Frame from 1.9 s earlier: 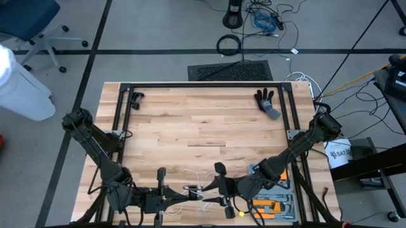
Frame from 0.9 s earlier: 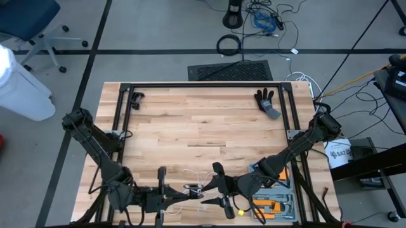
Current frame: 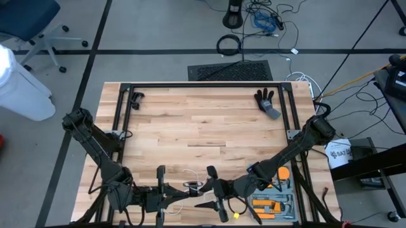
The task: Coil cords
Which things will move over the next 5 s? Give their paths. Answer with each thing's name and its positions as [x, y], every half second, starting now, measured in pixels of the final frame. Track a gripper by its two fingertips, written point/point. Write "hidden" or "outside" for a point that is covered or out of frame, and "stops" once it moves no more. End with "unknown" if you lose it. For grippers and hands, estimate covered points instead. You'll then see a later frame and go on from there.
black cord winder: [193, 189] [190, 193] [191, 191] [188, 195] [187, 195] [188, 193] [188, 193] [186, 197] [182, 199] [184, 194] [183, 193]
robot's left gripper: [188, 196]/[188, 196] [185, 199]/[185, 199] [185, 199]/[185, 199] [183, 201]/[183, 201] [182, 200]/[182, 201] [182, 200]/[182, 200] [182, 200]/[182, 200] [179, 205]/[179, 205] [176, 201]/[176, 201] [180, 198]/[180, 198] [179, 197]/[179, 197]
robot's right gripper: [194, 205]/[192, 195] [195, 205]/[194, 193] [190, 199]/[189, 188] [191, 196]/[191, 195] [194, 199]/[193, 195] [191, 199]/[190, 187] [190, 191]/[190, 190] [195, 192]/[195, 192] [205, 200]/[205, 200] [204, 203]/[203, 202] [183, 199]/[182, 187]

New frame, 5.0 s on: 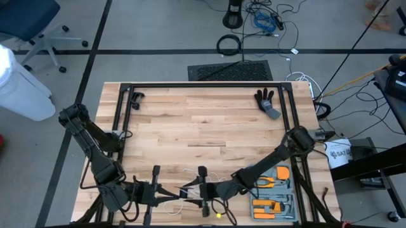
black cord winder: [183, 193] [185, 192] [184, 192] [184, 191] [185, 193] [186, 194] [187, 193] [190, 198] [193, 203] [195, 207] [196, 211]
robot's left gripper: [179, 197]/[179, 197] [179, 197]/[179, 197] [180, 196]/[180, 196] [179, 196]/[179, 196] [179, 196]/[179, 197] [182, 198]/[182, 198] [182, 197]/[182, 197] [187, 202]/[187, 202] [191, 203]/[191, 203] [192, 208]/[191, 208] [187, 219]/[187, 219]
robot's right gripper: [183, 199]/[182, 187] [179, 195]/[179, 186] [178, 192]/[177, 187] [183, 191]/[183, 191] [206, 196]/[206, 196] [209, 198]/[209, 198] [215, 209]/[215, 209] [207, 198]/[207, 198] [207, 200]/[207, 200] [198, 192]/[198, 192] [195, 193]/[195, 193]

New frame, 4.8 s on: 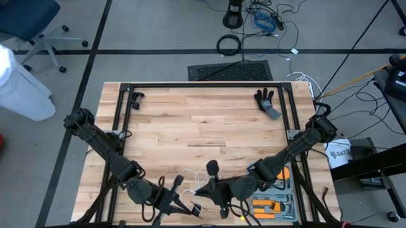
black cord winder: [197, 210] [194, 214] [197, 214] [202, 214] [203, 218] [202, 221] stops
white cord: [193, 189] [196, 191] [198, 191] [200, 191] [200, 192] [200, 192] stops
robot's left gripper: [190, 214]/[190, 214] [186, 221]/[185, 222] [191, 217]/[191, 217] [196, 218]/[196, 218] [197, 220]/[197, 220] [196, 223]/[196, 223] outside stops
robot's right gripper: [195, 193]/[195, 193] [196, 199]/[196, 199] [201, 210]/[201, 210] [198, 204]/[198, 204] [199, 206]/[199, 206] [196, 207]/[196, 207] [196, 196]/[195, 192] [225, 212]/[222, 204] [213, 219]/[209, 210] [210, 224]/[206, 215] [206, 223]/[201, 214]

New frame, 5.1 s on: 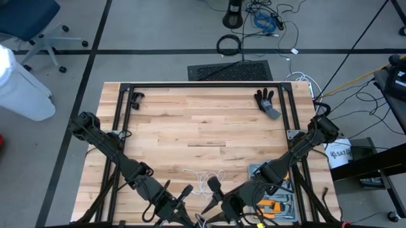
black cord winder: [200, 223] [200, 223] [200, 223] [199, 223] [200, 218] [199, 209] [196, 203] [193, 200] [190, 201] [192, 207] [196, 214]
robot's left gripper: [192, 227]/[192, 227] [192, 227]/[192, 227] [193, 227]/[193, 227] [192, 227]/[192, 227] [192, 223]/[192, 223] [193, 213]/[193, 213] [188, 211]/[188, 211] [186, 208]/[186, 208] [184, 203]/[184, 203] [186, 210]/[186, 210] [191, 217]/[191, 217]
robot's right gripper: [205, 222]/[202, 215] [198, 216]/[198, 216] [192, 213]/[191, 213] [195, 215]/[193, 212] [207, 208]/[205, 199] [192, 195]/[194, 187] [190, 193]/[192, 186] [198, 193]/[198, 193] [217, 208]/[217, 208] [212, 205]/[212, 205] [205, 199]/[205, 199]

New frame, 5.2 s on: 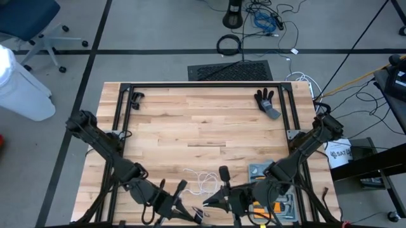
black cord winder: [199, 217] [198, 220] [198, 223] [197, 225] [195, 226] [198, 225] [201, 220] [201, 213] [201, 207] [201, 202] [200, 203]
white cord: [201, 190] [200, 192] [199, 194] [197, 196] [196, 197] [197, 197] [197, 196] [197, 194] stops
red and grey flat mop: hidden hidden hidden hidden hidden hidden hidden hidden [22, 167] [25, 156] [33, 147]
robot's left gripper: [192, 221]/[192, 221] [192, 227]/[192, 227] outside outside outside outside [192, 227]/[192, 227] [194, 216]/[194, 216] [191, 214]/[191, 214] [193, 207]/[193, 208] [192, 210]/[192, 210]
robot's right gripper: [203, 203]/[203, 203] [193, 203]/[193, 203] [193, 205]/[193, 205] [190, 206]/[190, 206] [191, 208]/[189, 203] [197, 205]/[195, 196] [201, 191]/[201, 184] [201, 190]/[202, 184] [197, 199]/[197, 192] [194, 194]/[195, 188] [194, 194]/[195, 187]

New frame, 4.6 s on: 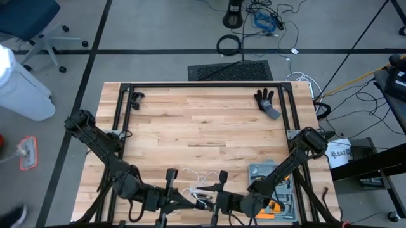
white trash bin: [20, 86] [20, 86] [20, 86] [20, 86] [20, 86] [20, 86] [20, 86] [21, 85] [22, 83] [30, 78] [38, 74]
red and grey flat mop: [26, 153] [35, 145] [41, 140] stops
robot's right gripper: [194, 194]/[195, 188] [194, 194]/[195, 187] [194, 192]/[194, 191] [190, 199]/[190, 199] [196, 195]/[196, 195] [196, 198]/[197, 190] [192, 191]/[193, 185] [190, 188]/[190, 188] [187, 194]/[187, 194] [187, 198]/[187, 198] [187, 200]/[187, 200]

